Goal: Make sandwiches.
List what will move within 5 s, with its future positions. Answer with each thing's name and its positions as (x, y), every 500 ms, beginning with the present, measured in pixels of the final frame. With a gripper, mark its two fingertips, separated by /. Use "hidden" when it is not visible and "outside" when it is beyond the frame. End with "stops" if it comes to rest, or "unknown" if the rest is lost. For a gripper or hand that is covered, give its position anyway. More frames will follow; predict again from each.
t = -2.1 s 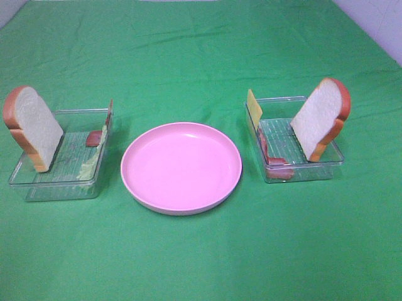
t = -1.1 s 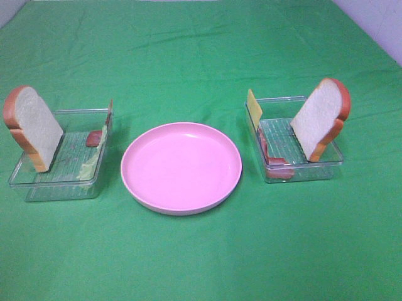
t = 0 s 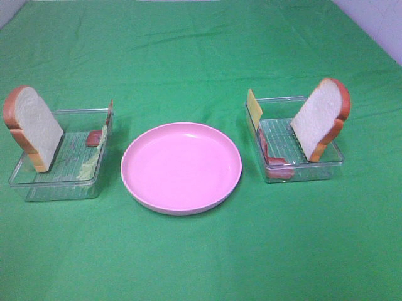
white bread slice: (33, 129) (33, 129) (33, 129) (33, 129) (33, 129) (34, 128) (33, 117) (42, 87) (109, 90) (175, 97) (200, 145)
left gripper: outside outside outside outside outside (2, 119)/(38, 115) (5, 102)/(31, 101) (13, 72)/(34, 68) (78, 74)/(102, 71) (142, 80)/(168, 78) (175, 128)/(197, 127)

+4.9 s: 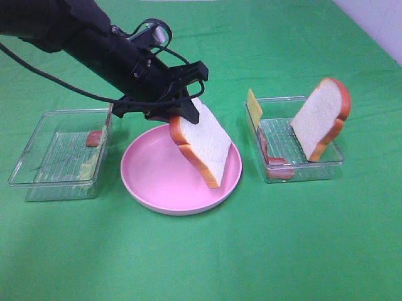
white bread slice: (200, 142) (199, 154) (184, 166) stops
pale green lettuce leaf: (94, 158) (94, 158) (94, 158) (94, 158) (94, 158) (94, 158) (94, 158) (94, 158) (96, 154) (122, 127) (203, 130)
left gripper: (174, 125)/(197, 124) (176, 134)/(199, 132) (153, 110)/(195, 103) (90, 95)/(141, 97) (76, 110)/(127, 117) (82, 138)/(130, 146) (84, 152)/(125, 161) (96, 155)/(108, 157) (100, 150)/(106, 152) (116, 118)/(122, 120) (192, 123)/(197, 123)

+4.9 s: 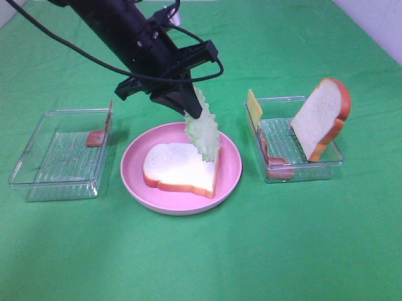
pale green lettuce leaf: (202, 125) (205, 155) (186, 164) (180, 166) stops
left gripper: (192, 117)/(198, 118) (184, 150)/(194, 150) (158, 154)/(188, 151) (142, 117)/(182, 114) (104, 84)/(145, 80) (74, 94)/(117, 94) (67, 112)/(110, 114) (85, 115)/(123, 114) (89, 113)/(123, 112) (89, 122)/(123, 122) (98, 122)/(114, 121)

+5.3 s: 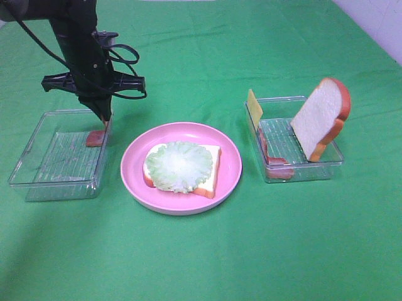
bacon strip: (101, 128) (148, 121) (212, 113) (203, 145) (188, 158) (178, 163) stops
left gripper: (104, 121)/(108, 120) (147, 112)/(152, 111) (206, 101)/(211, 99) (185, 132)/(190, 132) (157, 142)/(182, 143) (128, 107)/(173, 109) (109, 40)/(160, 44) outside outside outside outside

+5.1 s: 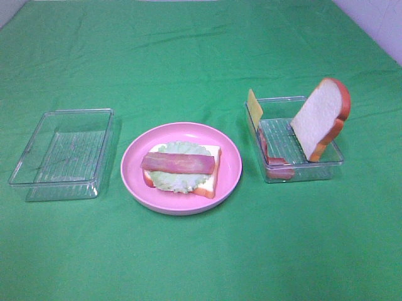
bacon strip: (272, 159) (272, 159) (272, 159) (273, 156) (275, 153) (276, 149) (249, 127) (201, 129) (154, 147) (166, 151) (175, 154)
right gripper: outside (357, 83)/(360, 93) (291, 98)/(327, 99) (271, 110)/(306, 109) (270, 120)/(290, 120) (268, 130)/(275, 131) (246, 110)/(251, 111) (201, 113)/(206, 114) (155, 134)/(161, 134) (175, 134)/(198, 131) (202, 118)/(239, 113)

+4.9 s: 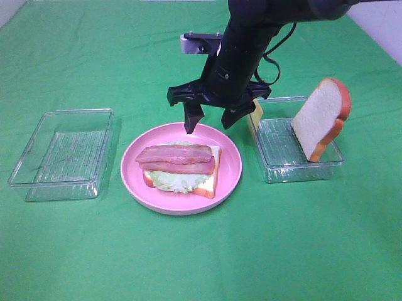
yellow cheese slice: (254, 112) (254, 112) (254, 112) (255, 113) (255, 110) (239, 101) (200, 96) (153, 134) (171, 149) (174, 152) (177, 155)
right gripper: (189, 134)/(225, 129) (227, 92)/(265, 88) (244, 92)/(280, 88) (248, 109)/(270, 106) (251, 114)/(261, 113) (236, 100)/(240, 101) (197, 92)/(201, 94) (155, 131)/(159, 133) (184, 142)/(189, 142) (203, 120)/(220, 116) (222, 99)/(251, 90)

